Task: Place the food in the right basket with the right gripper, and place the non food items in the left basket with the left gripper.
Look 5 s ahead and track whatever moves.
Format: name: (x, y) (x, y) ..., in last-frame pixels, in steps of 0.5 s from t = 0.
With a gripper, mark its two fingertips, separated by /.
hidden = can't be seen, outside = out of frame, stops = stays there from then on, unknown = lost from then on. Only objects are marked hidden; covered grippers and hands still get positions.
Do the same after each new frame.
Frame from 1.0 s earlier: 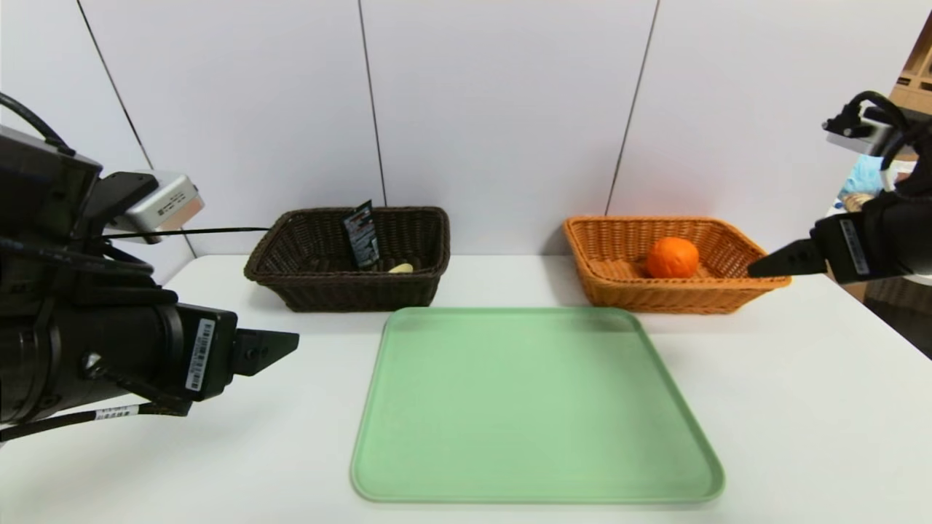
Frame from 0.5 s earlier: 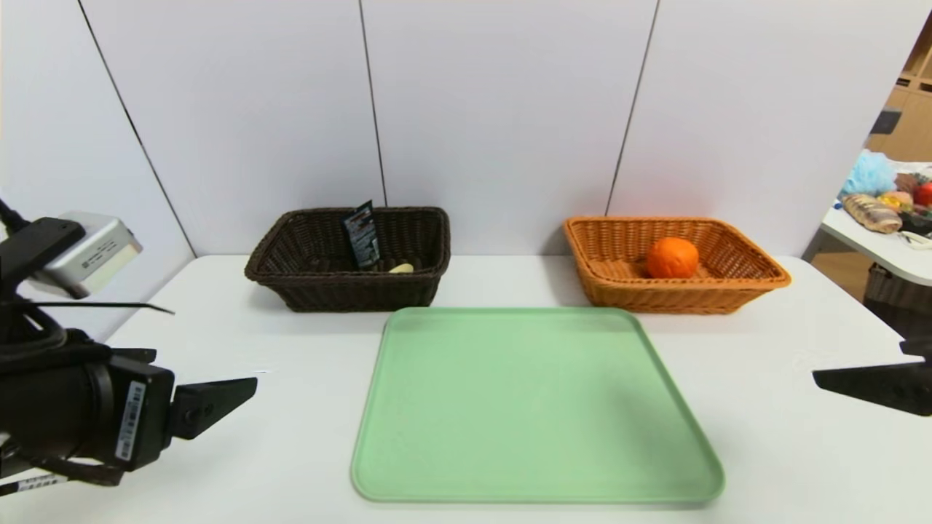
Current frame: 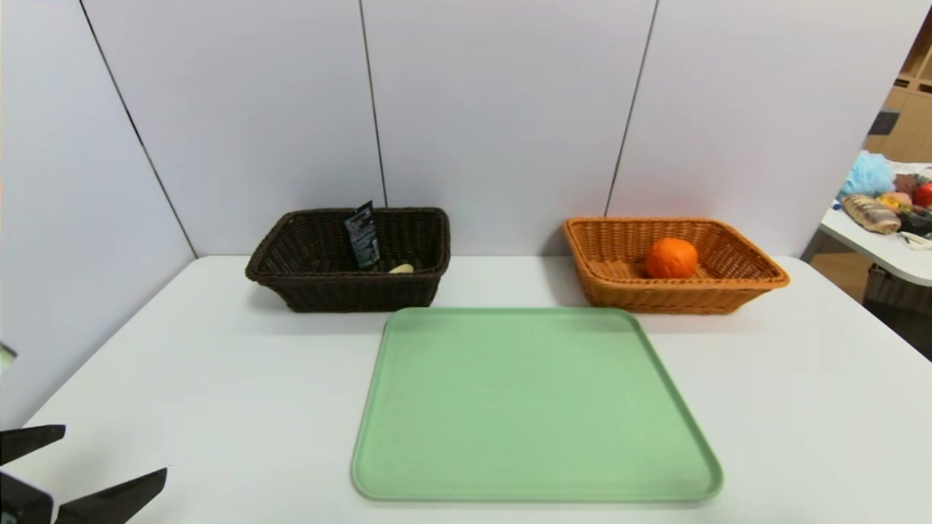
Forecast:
robot's left gripper: (58, 434)/(161, 470) outside outside outside outside outside outside outside outside stops
robot's right gripper: outside outside/(378, 126) outside outside outside outside outside outside outside stops

